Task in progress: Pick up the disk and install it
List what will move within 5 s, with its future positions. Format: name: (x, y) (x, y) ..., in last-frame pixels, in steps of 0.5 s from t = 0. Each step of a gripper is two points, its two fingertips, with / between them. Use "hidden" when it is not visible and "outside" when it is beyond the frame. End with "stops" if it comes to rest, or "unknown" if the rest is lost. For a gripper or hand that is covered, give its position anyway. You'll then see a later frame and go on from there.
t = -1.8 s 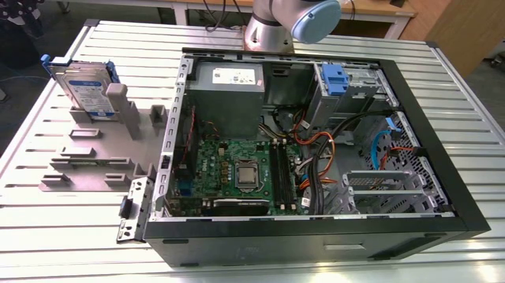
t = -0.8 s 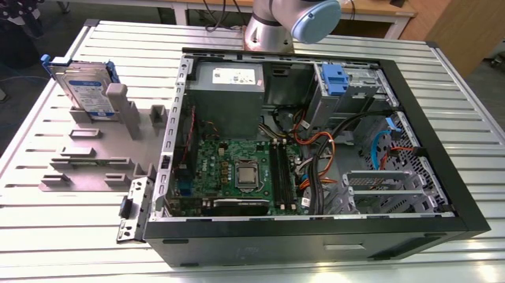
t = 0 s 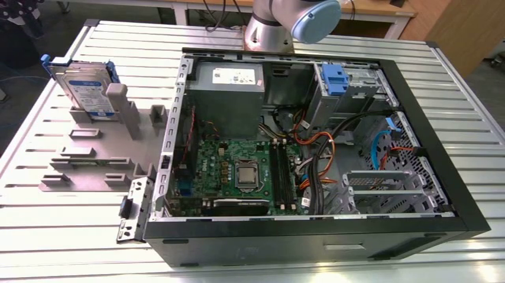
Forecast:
gripper: (40, 36)/(39, 36) (40, 36)/(39, 36) (39, 36)/(39, 36) (39, 36)/(39, 36) (39, 36)/(39, 36) (39, 36)/(39, 36) (40, 36)/(40, 37) (42, 37)/(42, 37) (43, 38)/(43, 38) (45, 40)/(45, 40) (49, 41)/(49, 41)

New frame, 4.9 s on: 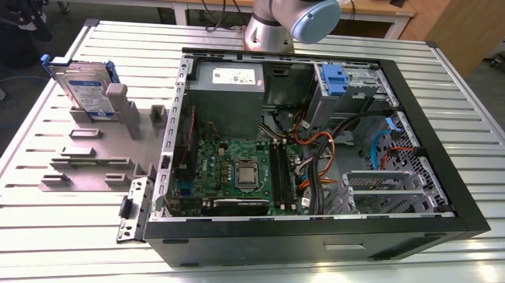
gripper: (49, 41)/(49, 41) (51, 41)/(48, 43) (54, 37)/(45, 46) (57, 34)/(41, 49) (58, 33)/(40, 50) (58, 33)/(40, 51) (58, 33)/(40, 51) (58, 33)/(40, 51) (59, 36)/(41, 53) stops

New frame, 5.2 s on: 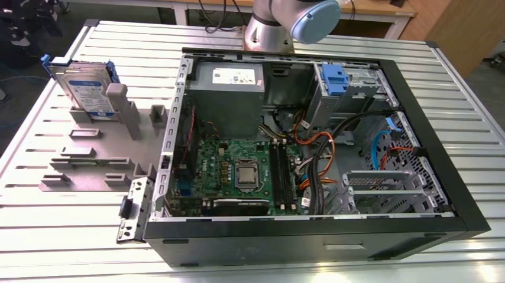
gripper: (59, 38)/(42, 56) (60, 38)/(42, 56) (61, 40)/(43, 58) (62, 44)/(45, 62) (63, 46)/(46, 63) (63, 46)/(46, 64) (63, 46)/(46, 64) (63, 46)/(47, 64) stops

